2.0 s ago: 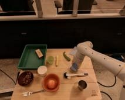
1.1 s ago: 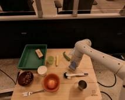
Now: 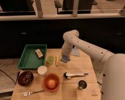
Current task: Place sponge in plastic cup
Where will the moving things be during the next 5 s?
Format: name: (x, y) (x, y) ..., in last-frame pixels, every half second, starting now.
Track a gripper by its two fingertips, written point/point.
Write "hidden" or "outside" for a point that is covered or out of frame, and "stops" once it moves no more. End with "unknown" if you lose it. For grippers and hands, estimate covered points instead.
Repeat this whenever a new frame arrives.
blue sponge: (65, 59) (61, 58) (58, 57) (55, 57) (53, 58) (52, 58) (51, 59) (51, 58) (50, 58) (51, 58) (52, 58)
robot's right gripper: (64, 57)/(63, 57) (60, 56)/(59, 56) (57, 57)/(56, 56) (53, 57)/(53, 57) (52, 58)/(51, 58) (51, 58)/(50, 58) (50, 58)/(49, 58) (53, 59)/(47, 58) (56, 59)/(44, 57) stops

